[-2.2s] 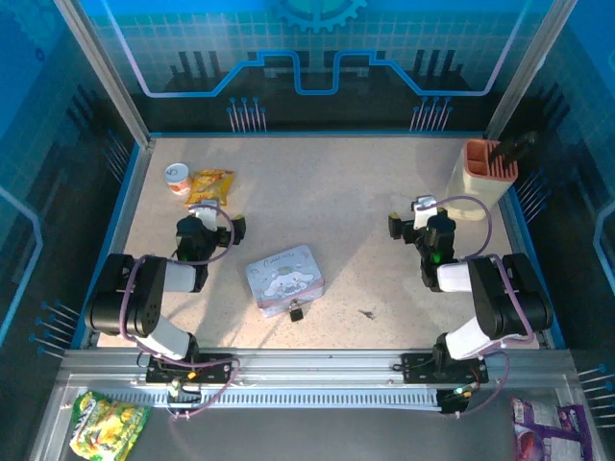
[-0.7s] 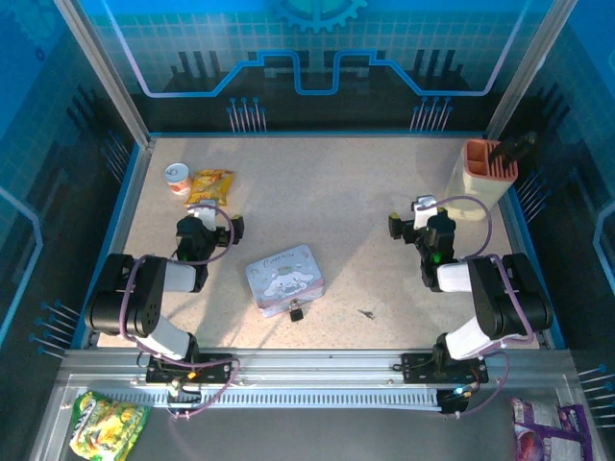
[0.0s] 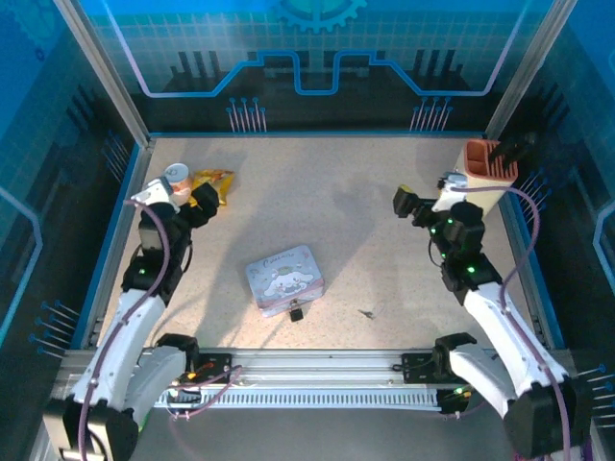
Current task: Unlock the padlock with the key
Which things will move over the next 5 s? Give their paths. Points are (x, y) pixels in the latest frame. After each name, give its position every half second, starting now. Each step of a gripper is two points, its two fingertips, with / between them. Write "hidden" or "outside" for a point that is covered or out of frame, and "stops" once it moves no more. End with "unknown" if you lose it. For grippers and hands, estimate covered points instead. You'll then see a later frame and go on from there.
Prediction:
small silver key: (366, 314) (366, 314) (366, 314) (366, 314) (361, 312) (357, 307) (354, 286) (349, 257) (346, 244) (344, 241) (330, 231)
robot's left gripper: (175, 202)/(205, 186) (228, 249)/(258, 241) (266, 275)/(298, 279) (263, 267)/(296, 269) (263, 266)/(296, 268) (268, 259)/(302, 261) (282, 252)/(315, 254) (309, 242)/(335, 241) (330, 241)/(342, 237) (339, 239)/(341, 238) (331, 230)/(331, 230)
robot's right gripper: (404, 187)/(438, 189) (380, 249)/(409, 254) (363, 300)/(386, 301) (365, 310)/(376, 311) (370, 314)/(375, 314) (364, 308)/(364, 308) (363, 286)/(363, 286) (358, 256)/(358, 256) (353, 242)/(353, 242) (351, 243)/(351, 243) (345, 227)/(352, 232)

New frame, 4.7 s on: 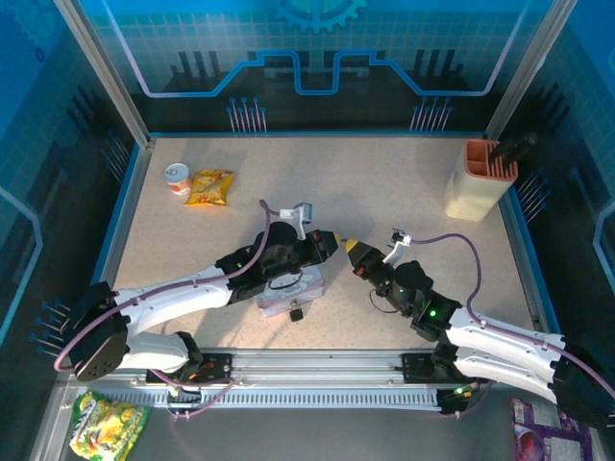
small silver key: (343, 240) (326, 229) (331, 231) (337, 231) (338, 231) (339, 233) (339, 236) (338, 238) (339, 241) (342, 252) (344, 254)
robot's left gripper: (339, 239)/(339, 239) (321, 226)/(321, 226) (329, 228)/(329, 228) (336, 228)/(336, 228) (336, 227)/(336, 227) (336, 230)/(336, 230) (335, 234)/(335, 234) (334, 233)/(335, 233) (330, 234)/(333, 235) (278, 247)/(300, 249) (238, 304)/(267, 312)
robot's right gripper: (351, 242)/(351, 242) (345, 222)/(352, 227) (342, 227)/(347, 229) (341, 232)/(344, 232) (341, 236)/(343, 235) (345, 233)/(346, 232) (344, 236)/(345, 235) (342, 239)/(342, 239) (343, 240)/(343, 240) (350, 254)/(350, 254) (352, 256)/(352, 256)

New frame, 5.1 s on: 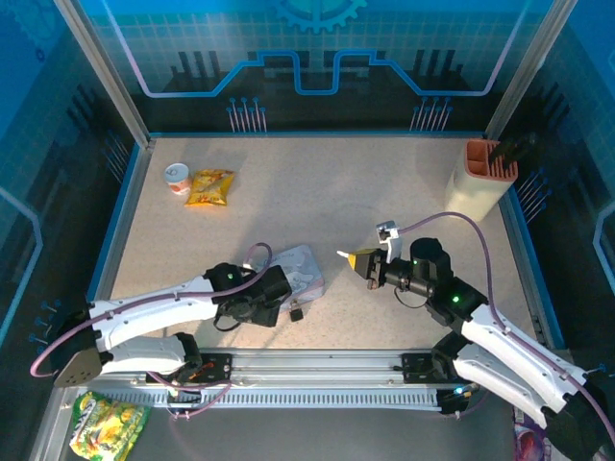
light blue cartoon tin box: (284, 280) (286, 273) (292, 249) (290, 228) (290, 228) (290, 228) (290, 227) (291, 225) (291, 226) (293, 227) (296, 223)
small black padlock: (296, 312) (296, 304) (302, 279) (300, 256) (300, 256) (300, 256) (300, 255) (300, 252) (301, 252) (302, 252) (307, 248)
small silver key: (345, 255) (343, 254) (345, 255) (347, 255) (346, 255) (348, 257) (348, 258) (347, 259) (349, 267) (355, 271) (346, 270)
robot's left gripper: (238, 306)/(268, 313) (254, 296)/(280, 300) (263, 273)/(287, 277) (258, 245)/(282, 248) (276, 265)/(299, 265) (288, 260)/(305, 257) (291, 256)/(305, 253) (297, 253)/(304, 251) (301, 253)/(305, 252) (304, 253)/(307, 251) (310, 246)/(311, 244)
robot's right gripper: (351, 256)/(351, 256) (349, 254)/(349, 254) (351, 255)/(351, 255) (353, 255)/(353, 255) (352, 256)/(352, 256) (355, 258)/(355, 258) (355, 260)/(355, 260) (353, 261)/(353, 261) (352, 267)/(352, 267) (356, 270)/(356, 270) (348, 272)/(349, 272)

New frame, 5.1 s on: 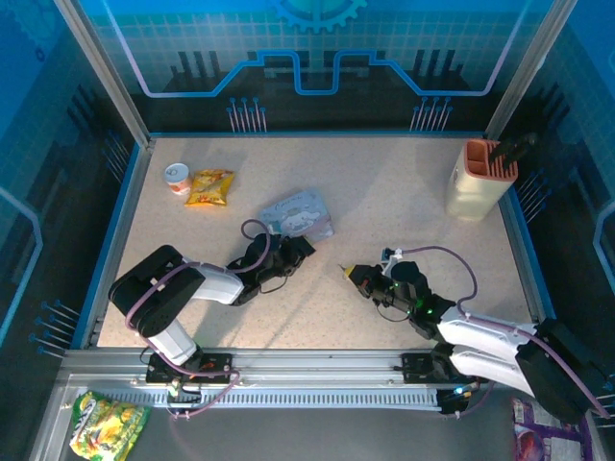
small silver key: (344, 270) (334, 266) (325, 262) stops
robot's right gripper: (348, 271)/(348, 271) (338, 268)/(338, 268) (329, 264)/(329, 264) stops

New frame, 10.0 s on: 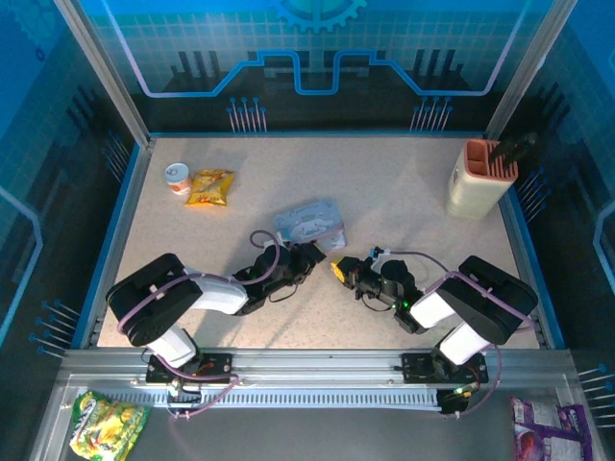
light blue cartoon tin box: (310, 230) (310, 230) (308, 229) (310, 229) (318, 237) (314, 240) stops
small black padlock: (319, 255) (319, 254) (317, 253) (319, 253) (323, 262) (315, 266) stops
small silver key: (331, 262) (329, 262) (326, 260) (325, 259) (329, 270) (320, 273) stops
robot's left gripper: (321, 253)/(323, 251) (321, 253)/(322, 251) (319, 252)/(320, 250) (321, 249)/(322, 246) (328, 257)/(329, 255) (316, 264)/(318, 262) stops
robot's right gripper: (334, 262)/(334, 262) (332, 263)/(332, 263) (330, 261)/(330, 261) (327, 257)/(327, 257) (340, 247)/(344, 256) (335, 277)/(345, 268) (324, 292)/(332, 281) (318, 281)/(325, 273) (319, 277)/(324, 272) stops

